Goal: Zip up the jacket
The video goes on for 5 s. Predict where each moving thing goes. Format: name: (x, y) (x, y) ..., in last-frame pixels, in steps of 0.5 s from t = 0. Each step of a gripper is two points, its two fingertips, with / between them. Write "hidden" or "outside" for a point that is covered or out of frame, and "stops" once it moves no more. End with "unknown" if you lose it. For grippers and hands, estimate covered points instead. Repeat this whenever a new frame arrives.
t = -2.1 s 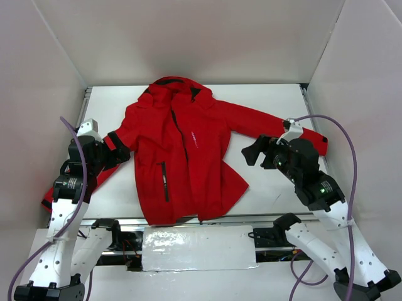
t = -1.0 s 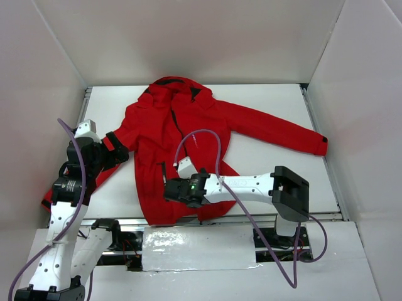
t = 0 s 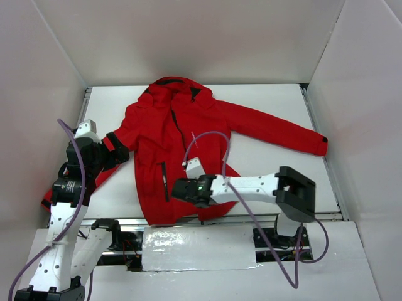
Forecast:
robot's left gripper: (107, 156)/(127, 148) (107, 156)/(128, 148) (108, 156)/(129, 149) (126, 155)/(144, 151) (185, 179)/(193, 181) (191, 184)/(198, 185) (198, 182)/(205, 183) (206, 181)/(206, 181) (205, 181)/(205, 181) (204, 180)/(204, 180) (192, 179)/(207, 180)
robot's right gripper: (206, 193)/(206, 193) (189, 198)/(203, 193) (199, 197)/(200, 197) (209, 186)/(209, 186) (199, 187)/(199, 187) (199, 189)/(199, 189) (200, 192)/(200, 192) (204, 192)/(206, 191) (201, 201)/(206, 199) (201, 205)/(203, 204) (202, 200)/(202, 200)

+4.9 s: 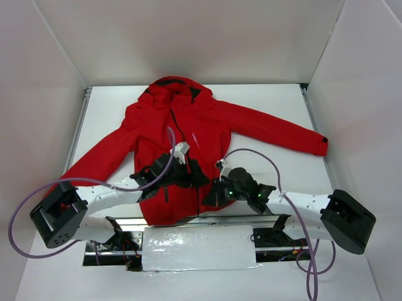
robot's left gripper: (195, 179)/(209, 180) (190, 185)/(200, 186) (197, 187)/(205, 188) (204, 190)/(204, 190) (206, 188)/(206, 188) (206, 190)/(207, 190) (207, 191)/(209, 192) (211, 192)/(211, 192) (212, 188)/(212, 188) (214, 175)/(214, 175) (210, 177)/(210, 177)
robot's right gripper: (202, 202)/(202, 202) (203, 196)/(203, 196) (204, 196)/(204, 196) (206, 198)/(206, 198) (211, 195)/(211, 195) (209, 198)/(209, 198) (209, 199)/(209, 199) (210, 198)/(210, 198) (209, 198)/(216, 198) (199, 193)/(209, 193) (209, 190)/(212, 190)

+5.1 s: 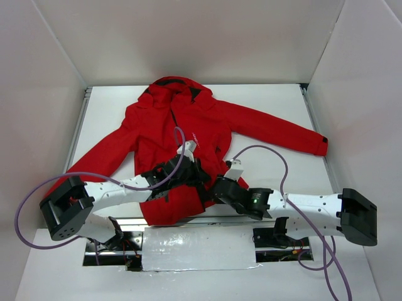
robot's left gripper: (210, 177)/(210, 177) (211, 178)/(211, 178) (201, 178)/(213, 177) (207, 180)/(211, 180) (204, 182)/(212, 183) (196, 189)/(203, 192) (202, 191)/(207, 194) (207, 195)/(207, 195) (207, 194)/(207, 194) (191, 188)/(204, 187) (172, 165)/(184, 159)
robot's right gripper: (209, 190)/(212, 190) (204, 194)/(204, 194) (210, 195)/(210, 195) (216, 195)/(216, 195) (215, 194)/(215, 194) (199, 203)/(199, 203) (200, 204)/(200, 204) (204, 203)/(206, 203) (206, 203)/(213, 202) (208, 187)/(213, 187) (204, 158)/(211, 158)

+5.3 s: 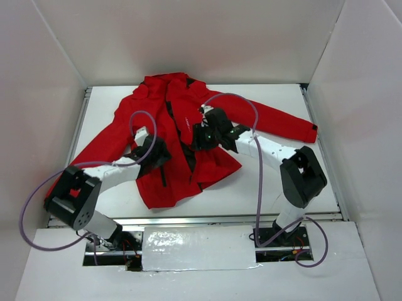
robot's left gripper: (155, 161)/(168, 154) (165, 168)/(178, 163) (166, 174)/(180, 170) (171, 179)/(184, 176) (186, 185)/(195, 184) (187, 186)/(196, 185) (188, 187)/(197, 187) (188, 187)/(198, 186) (185, 185)/(196, 185) (185, 186)/(196, 185) (196, 188)/(205, 188)
robot's right gripper: (192, 148)/(200, 146) (196, 185)/(204, 183) (202, 186)/(204, 185) (204, 188)/(204, 188) (203, 189)/(207, 188) (206, 190)/(207, 190) (213, 190)/(213, 190) (205, 198)/(213, 196) (212, 197)/(218, 195) (216, 194)/(216, 194) (219, 192)/(219, 192)

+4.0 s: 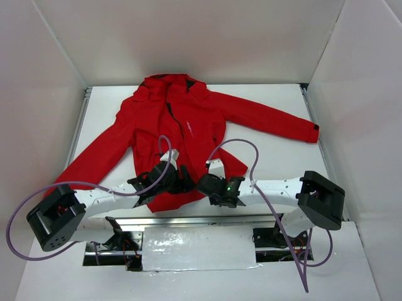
robot's left gripper: (185, 185)/(196, 185) (185, 186)/(196, 185) (197, 188)/(206, 188) (207, 191)/(214, 191) (209, 189)/(215, 189) (214, 186)/(216, 185) (216, 185)/(216, 185) (210, 189)/(210, 189) (212, 188)/(212, 188) stops
robot's right gripper: (213, 197)/(218, 195) (217, 194)/(217, 194) (219, 192)/(219, 192) (216, 191)/(216, 191) (216, 192)/(216, 192) (217, 192)/(217, 192) (218, 190)/(218, 190) (216, 192)/(219, 192) (210, 194)/(214, 193) (211, 198)/(212, 197) (209, 202)/(211, 200)

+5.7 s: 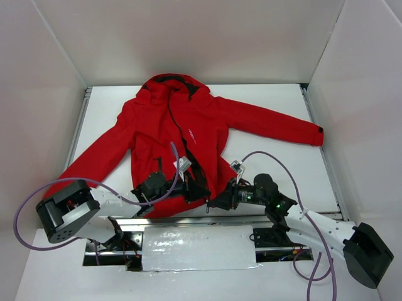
robot's left gripper: (210, 191)/(210, 191) (209, 192)/(209, 192) (207, 190)/(210, 193) (212, 193)/(212, 193) (211, 192)/(211, 192) (211, 191)/(211, 191) (198, 183)/(205, 186) (181, 196)/(193, 196) (191, 195)/(202, 194) (190, 199)/(203, 198) (194, 200)/(207, 199)
robot's right gripper: (209, 203)/(211, 201) (209, 203)/(209, 203) (209, 202)/(209, 202) (210, 199)/(210, 199) (207, 201)/(209, 200) (207, 200)/(207, 200) (211, 196)/(211, 196) (223, 183)/(223, 183) (230, 182)/(230, 182) (230, 184)/(230, 184) (229, 186)/(229, 186)

